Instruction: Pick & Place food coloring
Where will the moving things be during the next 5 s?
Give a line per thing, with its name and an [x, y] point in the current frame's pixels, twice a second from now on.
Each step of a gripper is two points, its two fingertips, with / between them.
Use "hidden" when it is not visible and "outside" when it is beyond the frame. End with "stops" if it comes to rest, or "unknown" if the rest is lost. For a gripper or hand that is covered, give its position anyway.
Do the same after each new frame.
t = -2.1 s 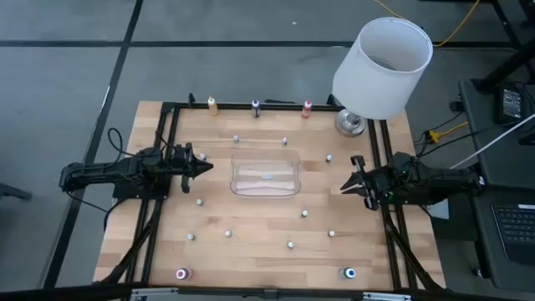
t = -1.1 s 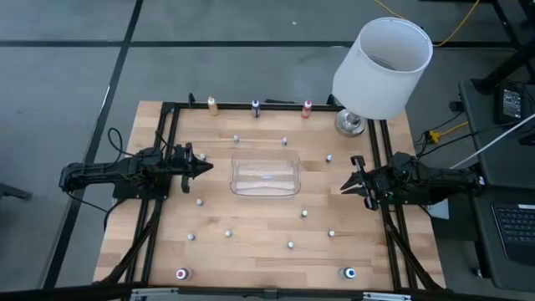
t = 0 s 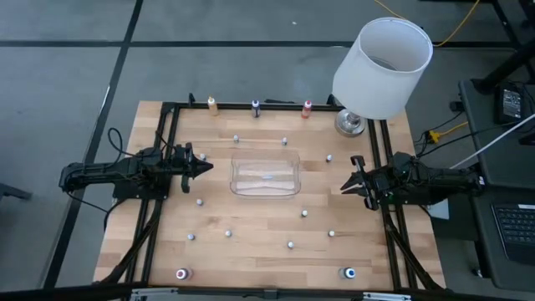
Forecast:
robot's left gripper: [214, 166]/[214, 167] [214, 166]/[214, 167] [214, 162]/[214, 163] [209, 151]/[209, 151] [197, 137]/[198, 137] [192, 149]/[195, 151] [190, 153]/[199, 159] [196, 149]/[205, 154] [199, 153]/[208, 159] stops
robot's right gripper: [342, 194]/[341, 190] [346, 159]/[346, 156] [347, 156]/[347, 152] [353, 143]/[353, 140] [348, 131]/[350, 129] [330, 126]/[331, 123] [323, 119]/[324, 116] stops

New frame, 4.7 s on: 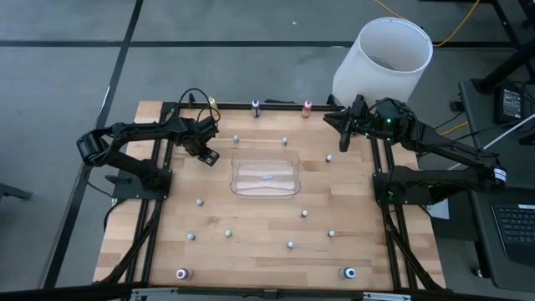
robot's left gripper: [202, 154]/[205, 157] [206, 156]/[209, 158] [221, 137]/[223, 139] [229, 132]/[231, 135] [246, 148]/[247, 152] [256, 164]/[256, 167] [252, 169]/[251, 173] [252, 169]/[252, 172] [253, 169]/[252, 172] [253, 167]/[252, 171] [252, 164]/[251, 170]

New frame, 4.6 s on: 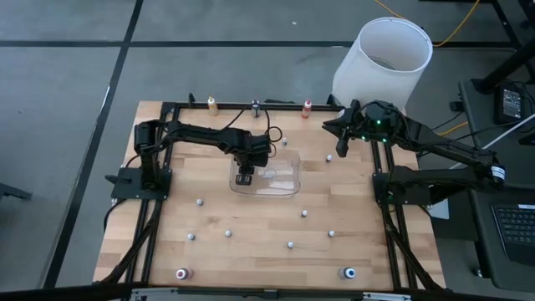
small food coloring bottle: [200, 202] [200, 202] [200, 202] [200, 202] [200, 202] [200, 202] hidden hidden hidden hidden [207, 175]
robot's left gripper: [253, 167]/[252, 171] [252, 162]/[251, 168] [230, 145]/[232, 153] [196, 146]/[200, 153] [185, 175]/[187, 182] [196, 194]/[199, 204] [198, 194]/[202, 207] [199, 196]/[202, 207] [200, 201]/[201, 204] [203, 201]/[204, 204] [205, 169]/[205, 173]

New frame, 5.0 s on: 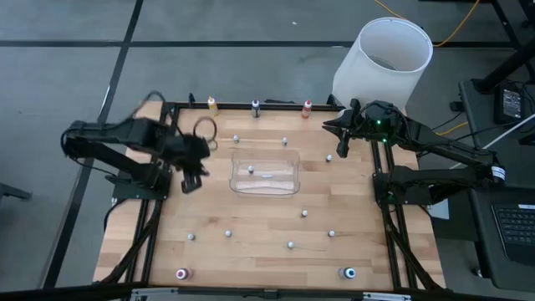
small food coloring bottle: [207, 175] [229, 156] [261, 155] hidden hidden hidden hidden hidden hidden hidden [260, 169]
robot's left gripper: [205, 169]/[205, 173] [227, 149]/[227, 153] [261, 152]/[259, 155] [264, 160]/[263, 163] [263, 162]/[263, 165] [263, 167]/[262, 170] [262, 165]/[262, 168] [261, 165]/[261, 169] [261, 164]/[261, 170] [258, 146]/[259, 152] [230, 113]/[233, 120]

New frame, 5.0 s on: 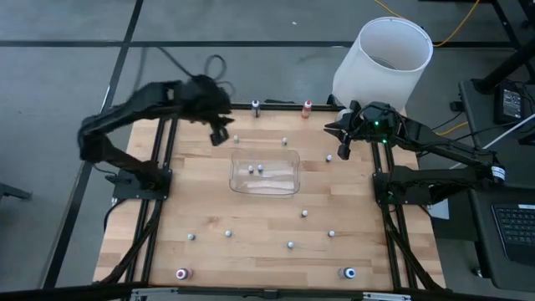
small food coloring bottle: [236, 139] [236, 139] hidden hidden hidden hidden hidden hidden hidden hidden [249, 147]
robot's left gripper: [230, 113]/[233, 120] [215, 103]/[218, 110] [226, 116]/[229, 121] [228, 128]/[231, 134] [233, 133]/[237, 140] [236, 134]/[240, 141] [237, 136]/[239, 140] [236, 137]/[238, 139] [242, 128]/[243, 130] [248, 123]/[248, 126] [246, 136]/[245, 140]

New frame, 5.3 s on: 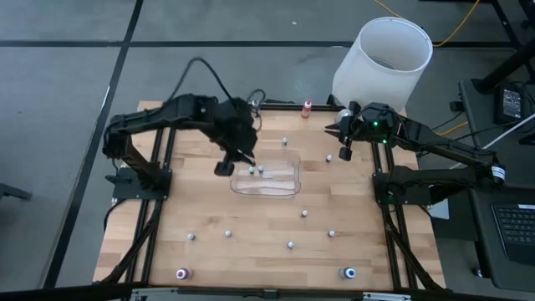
small food coloring bottle: [252, 164] [255, 177] hidden hidden hidden hidden hidden [257, 180] stops
robot's left gripper: [253, 159]/[251, 162] [256, 172]/[255, 175] [258, 175]/[258, 178] [257, 177]/[257, 180] [259, 175]/[259, 178] [258, 175]/[259, 180] [264, 169]/[264, 176] [267, 137]/[268, 145] [257, 121]/[258, 128] [269, 117]/[270, 124] [280, 118]/[280, 125]

